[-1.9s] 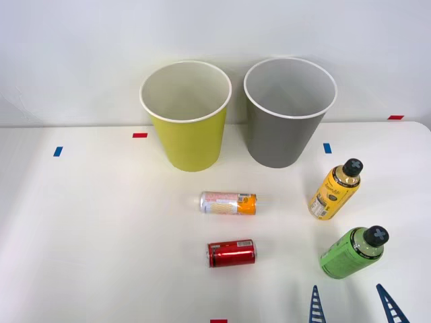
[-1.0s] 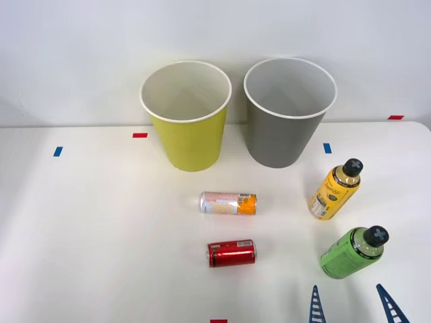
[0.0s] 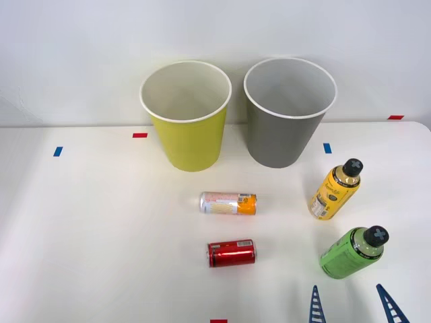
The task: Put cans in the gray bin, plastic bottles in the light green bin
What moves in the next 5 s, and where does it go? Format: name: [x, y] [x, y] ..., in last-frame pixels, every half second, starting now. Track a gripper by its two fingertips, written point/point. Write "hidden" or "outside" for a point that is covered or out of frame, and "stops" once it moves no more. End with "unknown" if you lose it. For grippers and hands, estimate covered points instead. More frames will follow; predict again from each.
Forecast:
robot's right gripper: [318, 289]/[377, 288] [318, 289]/[377, 288] [318, 289]/[377, 288] [318, 289]/[377, 288] [318, 289]/[377, 288] [318, 289]/[377, 288] [334, 288]/[394, 296] [354, 278]/[415, 289] [347, 263]/[405, 271] [335, 241]/[389, 246] [329, 228]/[381, 232]

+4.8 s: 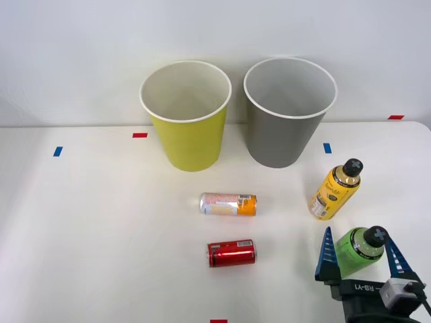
green plastic bottle with black cap: [352, 253] [357, 252] [358, 254] [358, 256] [351, 251] [329, 200] [297, 148] [262, 101] [226, 55] [191, 35] [184, 48]
robot's right gripper: [331, 231]/[383, 236] [334, 227]/[377, 231] [349, 229]/[359, 230] [350, 234]/[361, 234] [340, 235]/[350, 233] [318, 187]/[328, 184] [280, 110]/[290, 107] [245, 54]/[256, 51] [214, 31]/[224, 29] [176, 18]/[186, 16] [169, 24]/[178, 22]

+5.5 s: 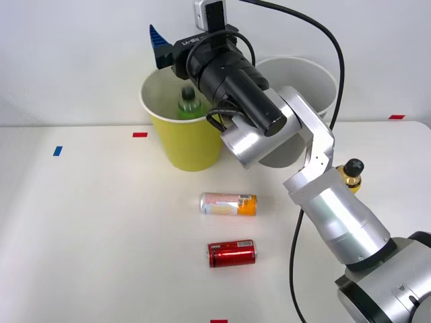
green plastic bottle with black cap: [191, 121] [190, 132] [193, 138] stops
robot's right gripper: [153, 26]/[196, 14] [154, 23]/[203, 6] [202, 53]/[255, 33] [261, 119]/[317, 99] [326, 172]/[382, 161] [367, 200]/[423, 204] [372, 226]/[424, 235] [375, 242]/[422, 254] [350, 253]/[400, 262] [341, 268]/[400, 275] [340, 266]/[399, 277]

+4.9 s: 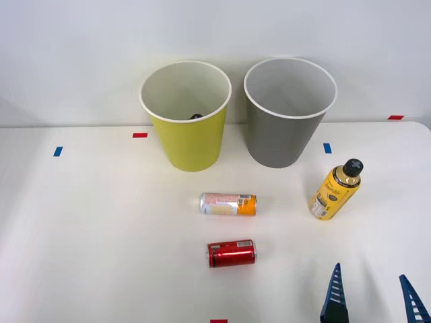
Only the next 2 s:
robot's right gripper: [341, 267]/[400, 278] [334, 268]/[393, 274] [329, 270]/[387, 275] stops

